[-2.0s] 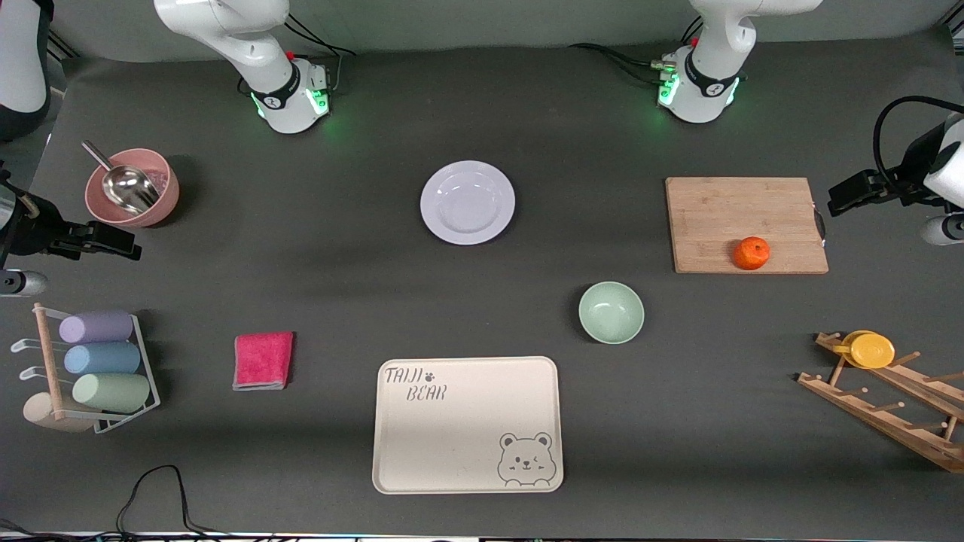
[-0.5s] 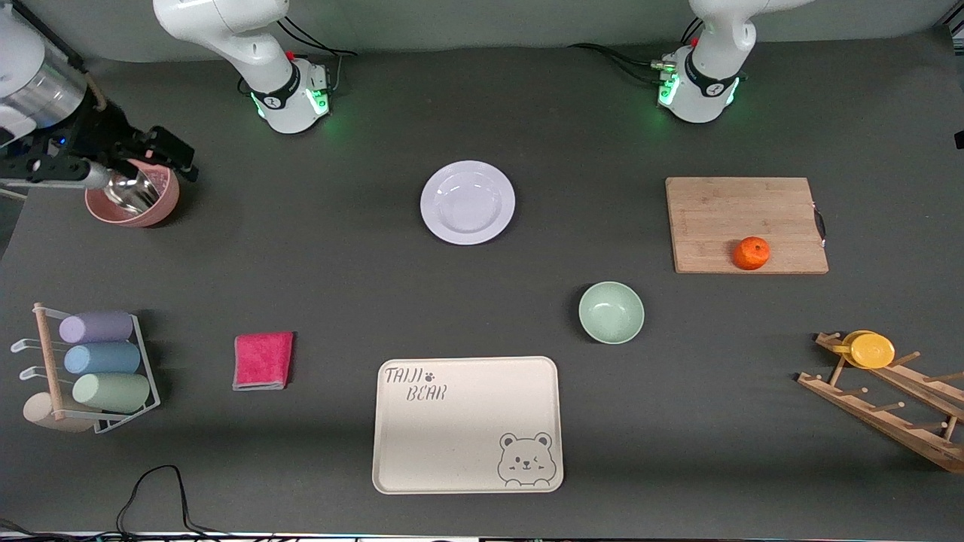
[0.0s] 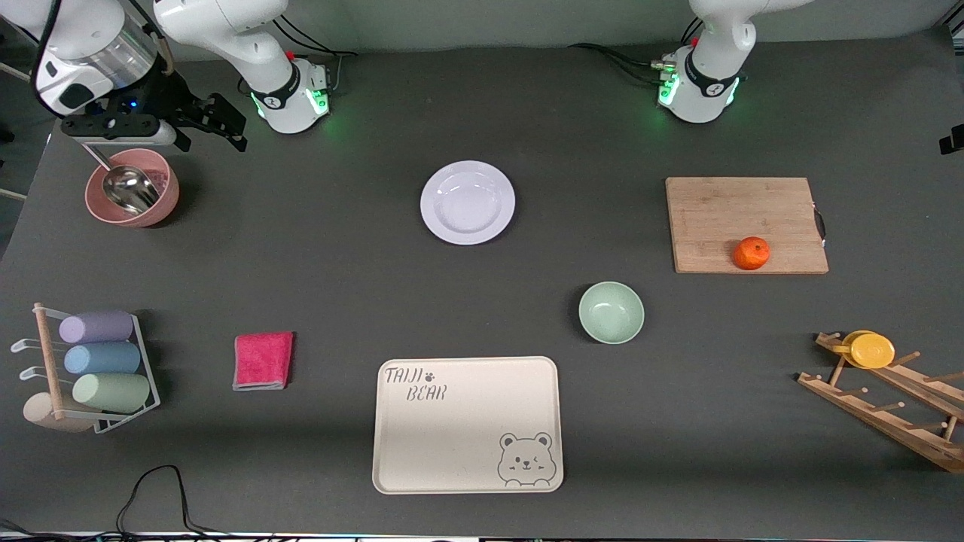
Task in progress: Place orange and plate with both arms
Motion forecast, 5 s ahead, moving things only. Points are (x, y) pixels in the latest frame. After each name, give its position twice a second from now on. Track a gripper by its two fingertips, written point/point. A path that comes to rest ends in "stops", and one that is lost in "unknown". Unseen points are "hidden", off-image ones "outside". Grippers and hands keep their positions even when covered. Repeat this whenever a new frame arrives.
robot's left gripper: (944, 147)/outside (890, 187)/(949, 180) (817, 231)/(864, 225) (773, 251)/(814, 245) (758, 260)/(798, 254) (743, 267)/(781, 261) (741, 268)/(778, 262) (748, 268)/(760, 267) (752, 268)/(754, 268) (740, 269)/(772, 264) (740, 251)/(778, 246)
robot's right gripper: (191, 148)/(243, 148) (234, 156)/(281, 152) (291, 181)/(327, 170) (337, 192)/(361, 176) (366, 197)/(380, 181) (379, 201)/(386, 184) (382, 201)/(386, 185) (383, 202)/(387, 187) stops

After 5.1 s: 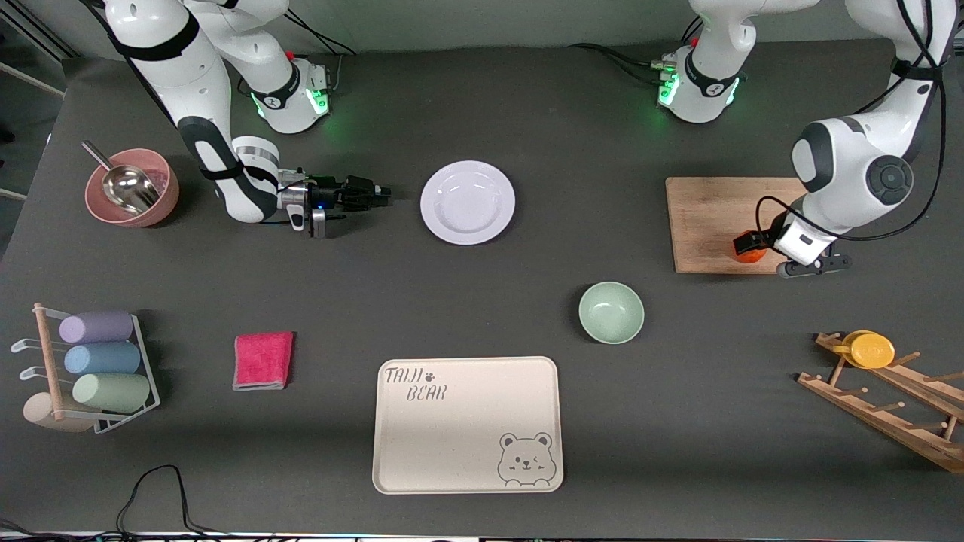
orange: (750, 247) (750, 247) (752, 249) (759, 249) (801, 224) (843, 199) (806, 185) (620, 193) hidden hidden hidden
robot's left gripper: (739, 251)/(777, 246) (731, 249)/(768, 243) (734, 250)/(761, 246) (737, 252)/(765, 249) (786, 225)/(821, 223) (861, 173)/(907, 169) (782, 182)/(827, 179) (597, 193)/(636, 185) (486, 181)/(519, 172) (463, 198)/(491, 191) (457, 210)/(483, 202)

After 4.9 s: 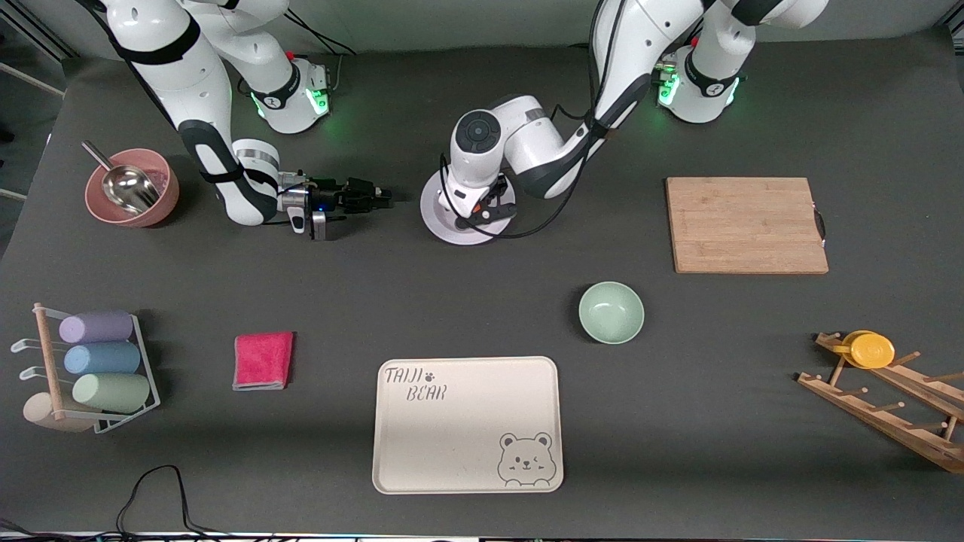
orange: hidden hidden hidden (464, 208) (464, 208) (464, 208) (465, 209) (464, 216) (462, 225) (461, 303) (463, 366)
pale lavender plate: (467, 202) (467, 202) (467, 202) (467, 202) (467, 202) (469, 202) (470, 203) (469, 210) (468, 219) (467, 300) (469, 363)
robot's left gripper: (458, 208)/(485, 201) (456, 213)/(484, 204) (454, 215)/(489, 204) (504, 247)/(546, 233) (643, 278)/(695, 267) (755, 275)/(814, 262) (796, 261)/(860, 253) (803, 256)/(865, 248) (821, 241)/(884, 231) (830, 239)/(893, 228) (841, 245)/(903, 233)
robot's right gripper: (389, 203)/(391, 195) (389, 203)/(391, 195) (389, 203)/(391, 195) (390, 207)/(393, 199) (418, 212)/(421, 204) (426, 212)/(430, 204) (434, 208)/(435, 207) (435, 214)/(436, 214) (427, 222)/(427, 221) (422, 300)/(422, 299) (416, 392)/(416, 392)

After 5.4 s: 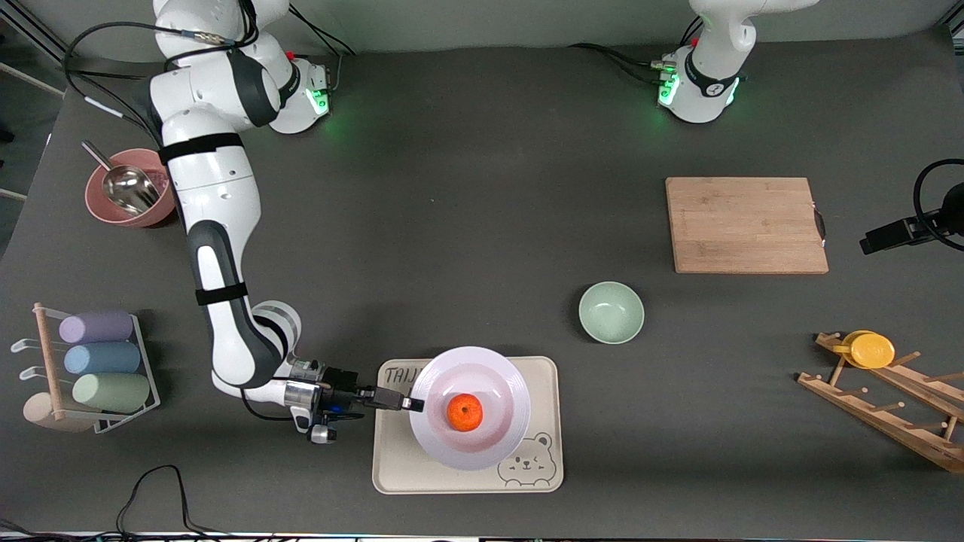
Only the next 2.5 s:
robot's left gripper: (865, 247)/(925, 234) (849, 260)/(908, 249) (833, 258)/(893, 250) stops
robot's right gripper: (424, 407)/(424, 407) (423, 408)/(423, 408) (420, 411)/(422, 411) (385, 405)/(402, 402) (284, 362)/(314, 353) (136, 266)/(185, 258)

